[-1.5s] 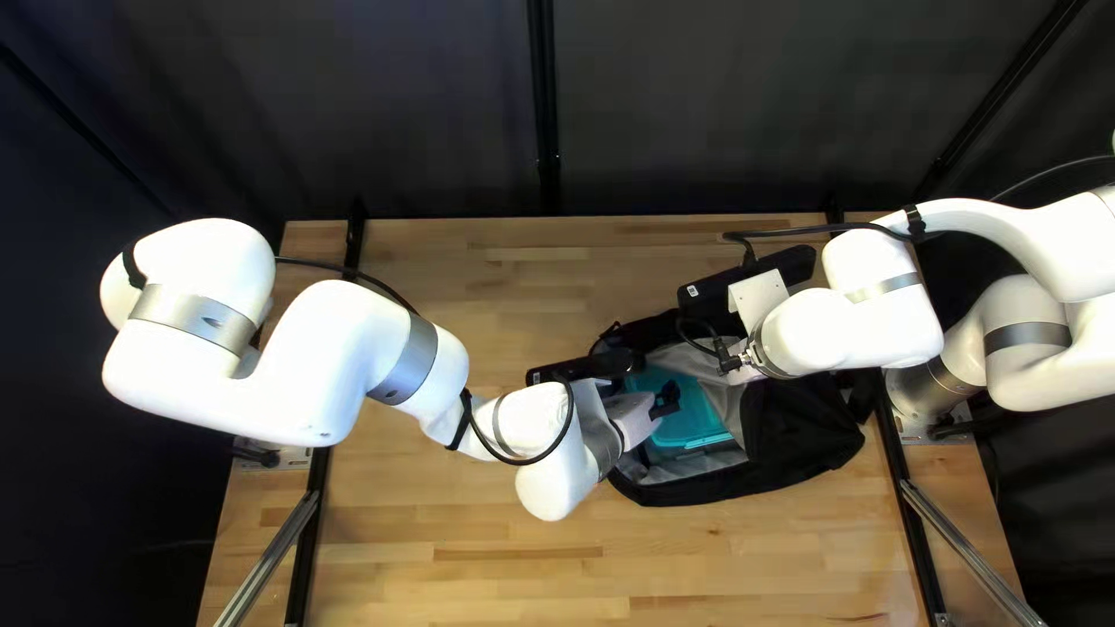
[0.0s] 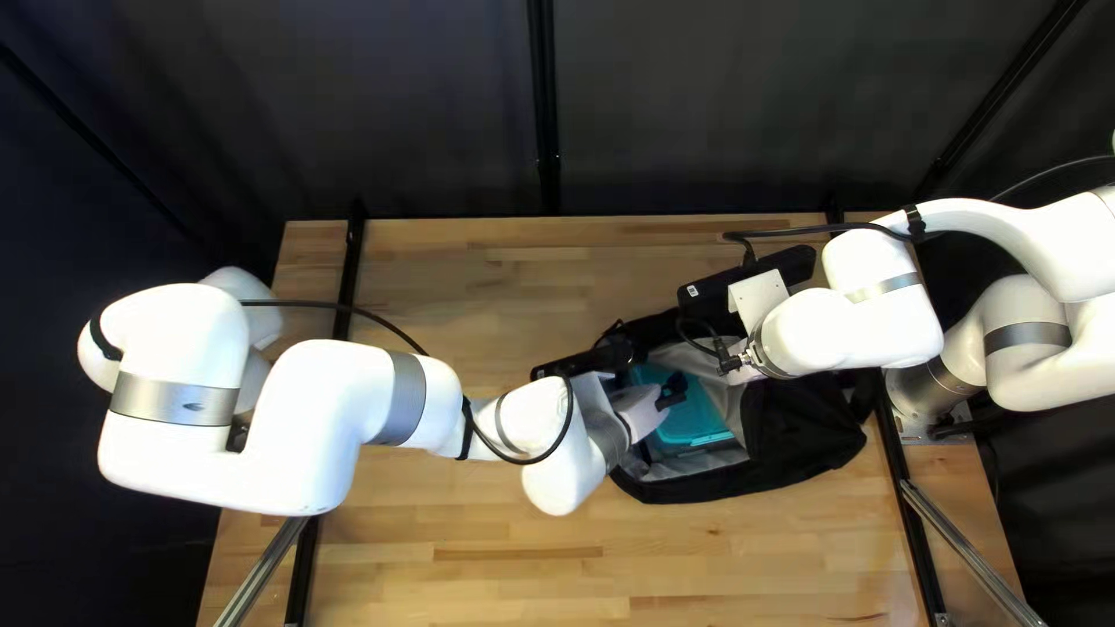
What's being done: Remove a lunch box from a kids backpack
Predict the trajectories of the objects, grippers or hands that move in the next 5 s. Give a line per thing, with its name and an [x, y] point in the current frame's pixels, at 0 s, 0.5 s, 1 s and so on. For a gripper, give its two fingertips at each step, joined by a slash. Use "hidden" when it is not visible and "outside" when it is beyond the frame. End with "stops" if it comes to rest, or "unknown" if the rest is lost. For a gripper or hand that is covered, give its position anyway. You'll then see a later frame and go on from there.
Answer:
robot's left gripper: [625, 387]/[673, 376] [624, 392]/[673, 378] [622, 397]/[670, 383] [622, 399]/[670, 385] [620, 394]/[666, 378] [620, 395]/[668, 379] [619, 396]/[668, 380] [627, 388]/[675, 371] [627, 385]/[675, 368] [623, 392]/[670, 375] [644, 383]/[644, 383]

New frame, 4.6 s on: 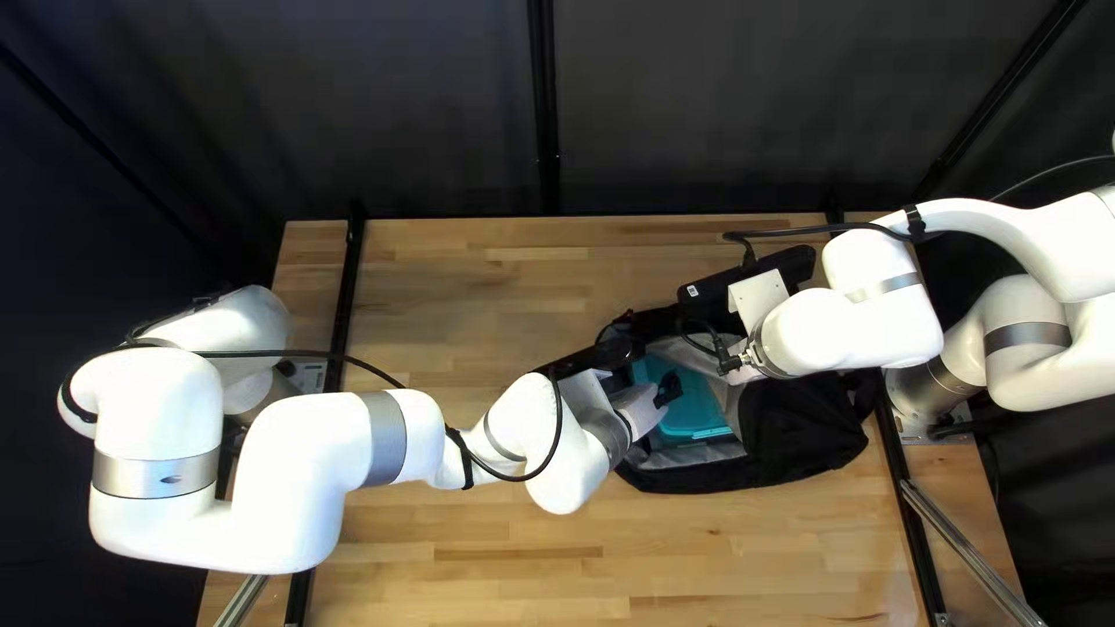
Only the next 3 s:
teal lunch box: [676, 397] [677, 398] [676, 400] [672, 402] [666, 402] [632, 399] [611, 397]
black backpack with grey lining: [735, 399] [735, 399] [734, 400] [732, 403] [730, 406] [719, 408] [713, 409]
robot's left gripper: [648, 382]/[648, 382] [643, 384]/[643, 384] [643, 387]/[643, 387] [623, 399]/[623, 399] [614, 403]/[614, 403] [587, 397]/[587, 397] [546, 382]/[546, 382]

